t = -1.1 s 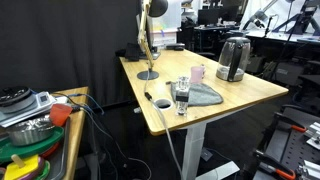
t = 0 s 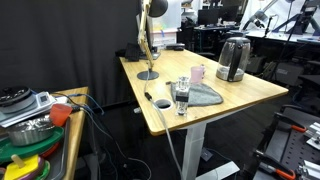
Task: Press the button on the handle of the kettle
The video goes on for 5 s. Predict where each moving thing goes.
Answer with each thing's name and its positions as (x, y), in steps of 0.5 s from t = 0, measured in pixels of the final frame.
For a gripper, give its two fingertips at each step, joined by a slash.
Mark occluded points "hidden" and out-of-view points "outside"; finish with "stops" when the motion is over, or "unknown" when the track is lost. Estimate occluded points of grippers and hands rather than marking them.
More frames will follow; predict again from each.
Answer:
black robot gripper: outside (232, 9)/(249, 12) (231, 12)/(249, 13) (234, 19)/(254, 20) (237, 25)/(258, 26) (237, 27)/(258, 28) (235, 34)/(257, 34) (233, 41)/(249, 40) (237, 41)/(243, 41) (240, 42)/(243, 42) (240, 44)/(242, 44)

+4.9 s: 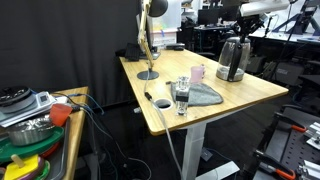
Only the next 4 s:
black robot gripper: (240, 43)/(242, 43) (239, 47)/(241, 47) (238, 48)/(240, 48) (237, 48)/(240, 48) (236, 50)/(239, 50) (234, 57)/(237, 57) (239, 45)/(241, 45) (243, 31)/(246, 31) (247, 21)/(250, 21)

